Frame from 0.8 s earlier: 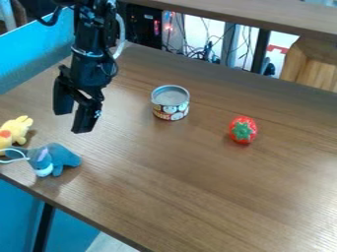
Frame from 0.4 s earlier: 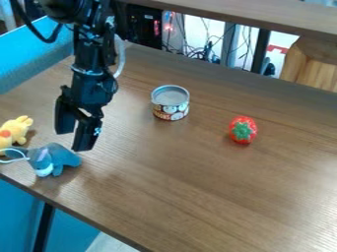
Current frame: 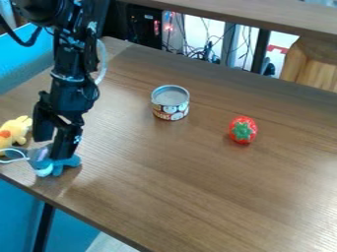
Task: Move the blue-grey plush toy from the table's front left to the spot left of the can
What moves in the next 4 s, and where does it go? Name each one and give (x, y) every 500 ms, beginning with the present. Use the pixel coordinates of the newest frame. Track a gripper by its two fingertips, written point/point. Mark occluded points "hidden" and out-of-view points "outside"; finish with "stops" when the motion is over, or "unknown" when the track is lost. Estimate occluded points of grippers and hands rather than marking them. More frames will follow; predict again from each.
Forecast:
blue-grey plush toy: (48, 159) (50, 159) (54, 128) (52, 79) (58, 77) (61, 87) (60, 94) (60, 98) (63, 98)
black robot gripper: (42, 139)/(61, 157) (38, 153)/(52, 174) (42, 129)/(60, 144) (38, 81)/(57, 93) (48, 78)/(66, 90) (49, 86)/(68, 98) (37, 84)/(61, 95) (27, 83)/(54, 93) outside

